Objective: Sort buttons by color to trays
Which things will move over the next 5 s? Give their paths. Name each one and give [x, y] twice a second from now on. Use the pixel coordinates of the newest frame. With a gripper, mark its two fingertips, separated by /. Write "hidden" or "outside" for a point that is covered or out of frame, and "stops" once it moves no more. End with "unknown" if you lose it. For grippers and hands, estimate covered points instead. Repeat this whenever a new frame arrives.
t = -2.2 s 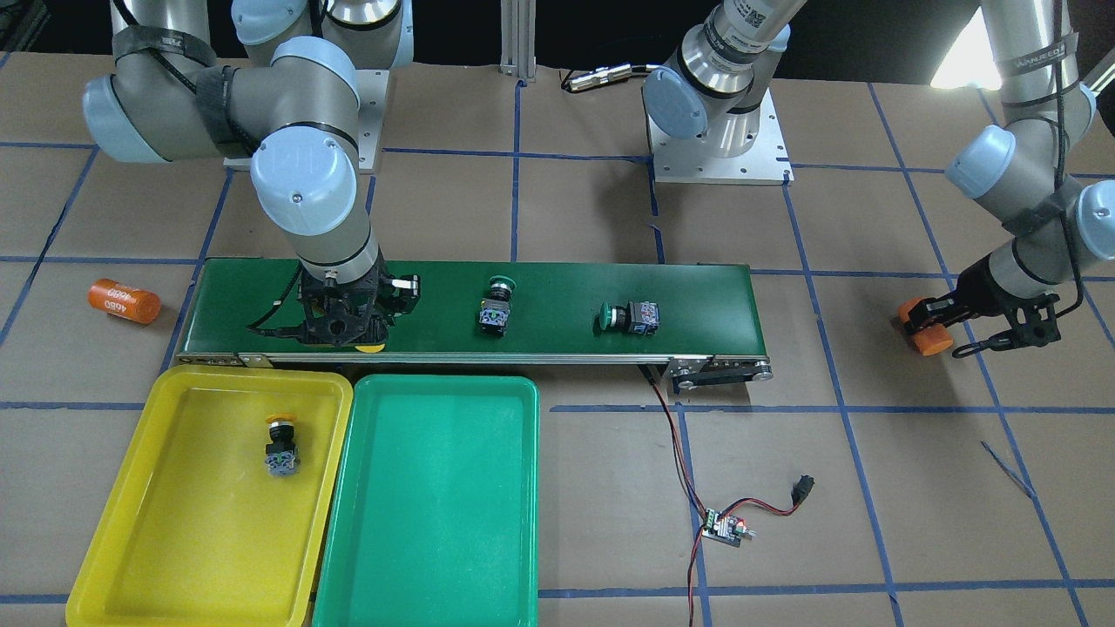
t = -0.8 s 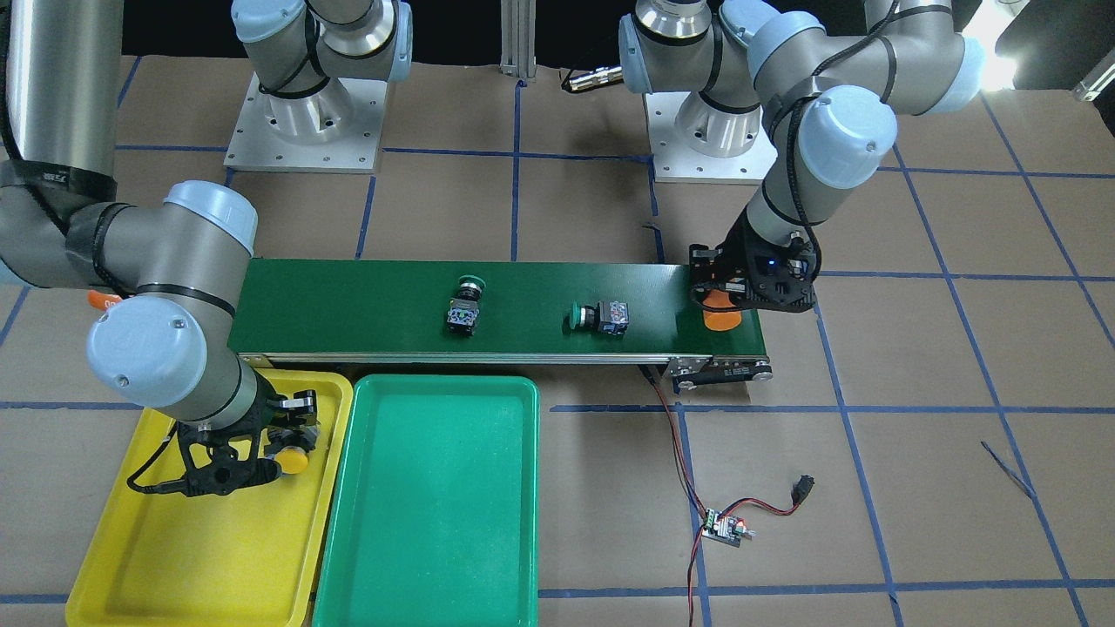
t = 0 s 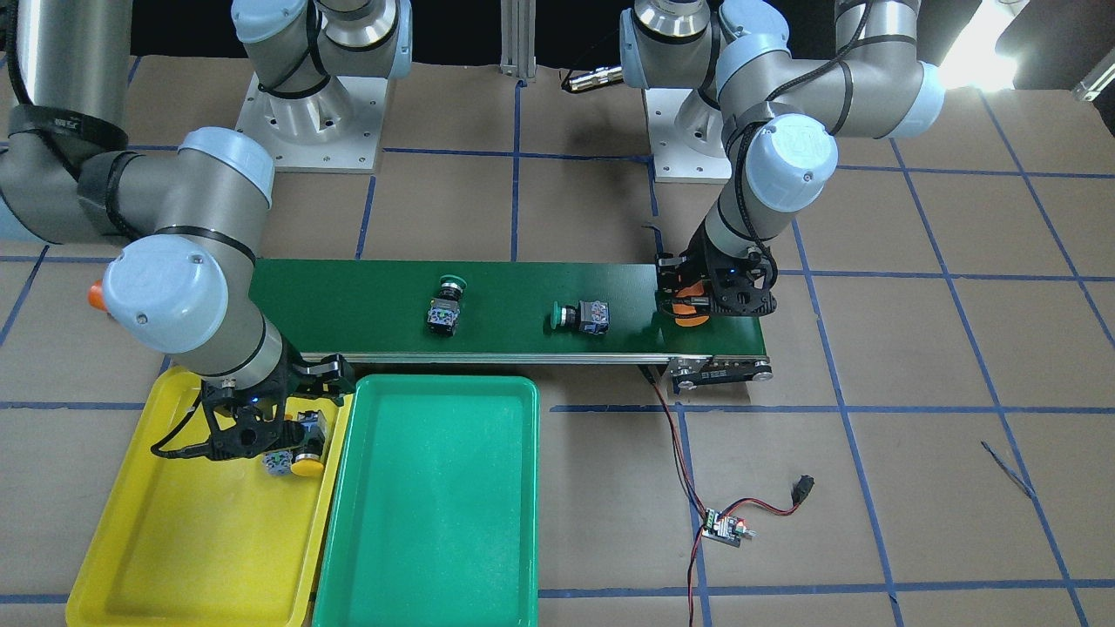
green push button: [446, 307] [433, 307] [420, 307] [409, 307] [400, 307] [392, 308] [387, 334] [383, 380] [380, 426] [378, 446] [378, 446]
green push button: [582, 319] [570, 319] [558, 319] [547, 318] [537, 317] [526, 317] [514, 317] [502, 317] [490, 317] [479, 317] [467, 317]
orange cylinder: [690, 303] [681, 302] [673, 302] [663, 302] [652, 303] [641, 302] [629, 301] [618, 301] [606, 301] [596, 301] [585, 301]
robot's left gripper: [700, 296]/[669, 295] [725, 307]/[671, 307] [762, 284]/[692, 285] [803, 246]/[723, 247] [807, 243]/[726, 245] [809, 243]/[729, 246] [814, 241]/[733, 244] stops
robot's right gripper: [338, 398]/[273, 410] [376, 349]/[313, 356] [412, 311]/[353, 312] [418, 305]/[361, 305] [419, 306]/[367, 305] [406, 314]/[378, 314] [401, 363]/[370, 363] [398, 426]/[367, 428] [398, 429]/[352, 433] [397, 403]/[329, 422] [396, 338]/[334, 374]

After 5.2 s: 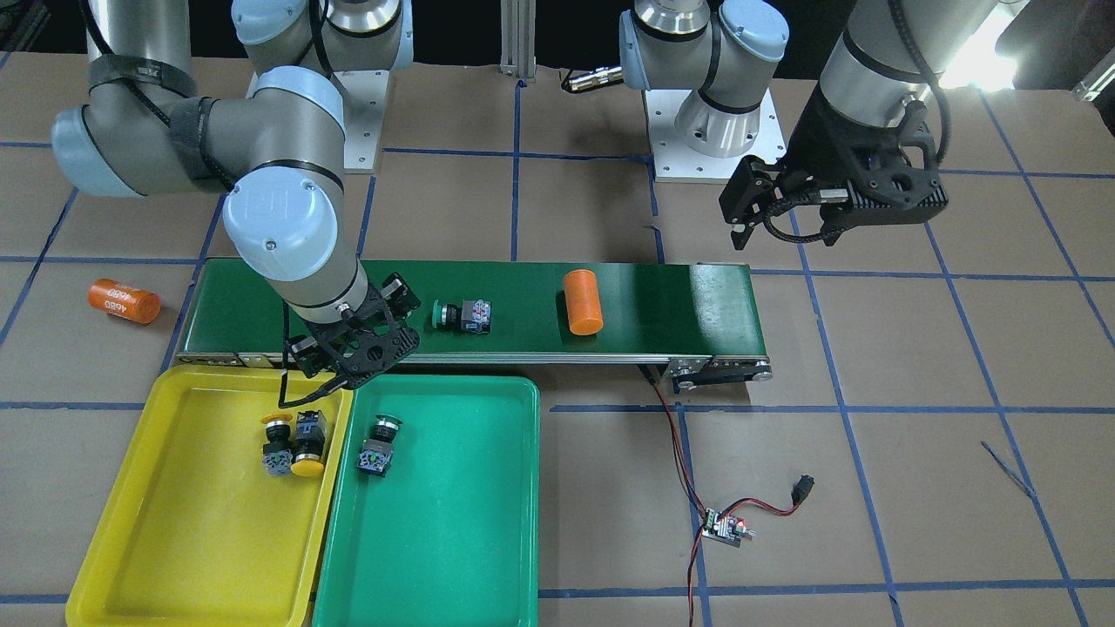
green push button: [463, 317] [451, 317] [438, 317] [424, 317] [410, 317] [399, 317] [386, 317] [374, 318] [374, 334] [396, 372] [416, 408]
orange cylinder: [582, 301] [570, 301] [558, 301] [545, 301] [531, 301] [519, 300] [507, 300] [494, 300] [481, 300] [468, 300] [457, 300]
robot's right gripper: [400, 326]/[340, 364] [415, 311]/[357, 348] [405, 298]/[361, 349] [389, 273]/[360, 330] [371, 289]/[347, 343] [356, 291]/[335, 345] [365, 288]/[346, 342] [376, 289]/[360, 340] [371, 308]/[364, 332] [383, 349]/[375, 374] [421, 396]/[416, 424]

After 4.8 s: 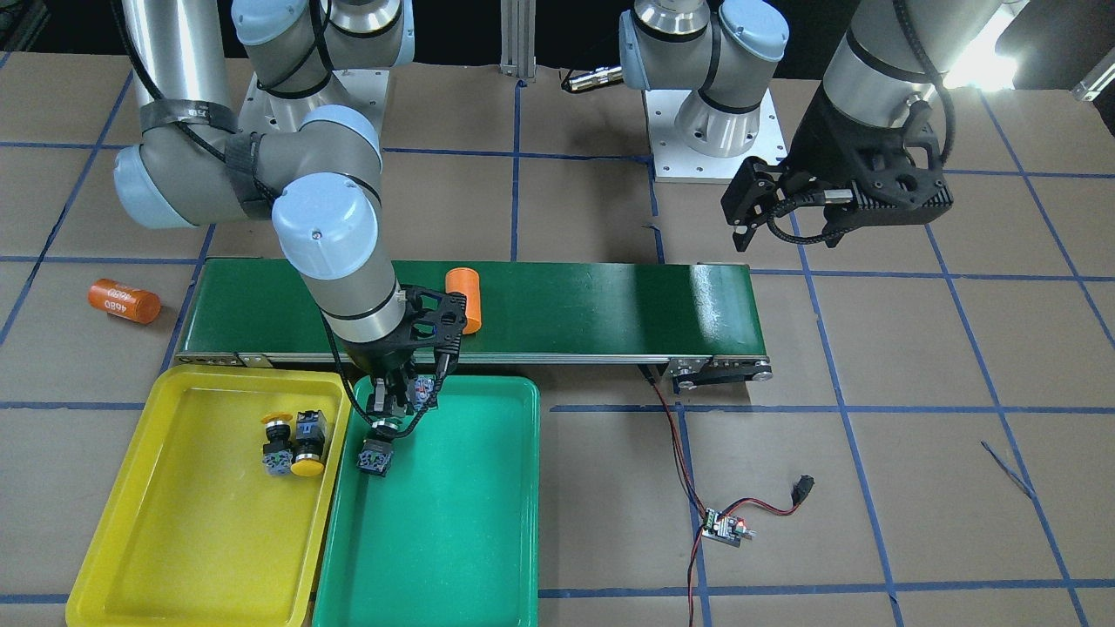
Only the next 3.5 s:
green push button: [408, 392] [420, 413] [427, 422] stops
orange cylinder: [462, 300] [450, 300] [437, 300] [423, 300] [410, 300] [398, 300] [384, 299] [370, 298]
robot's right gripper: [410, 381]/[404, 407] [424, 400]/[418, 427] [434, 382]/[422, 443] [423, 340]/[407, 409] [385, 206]/[362, 275] [377, 166]/[326, 226] [361, 170]/[279, 205] [356, 174]/[265, 192]

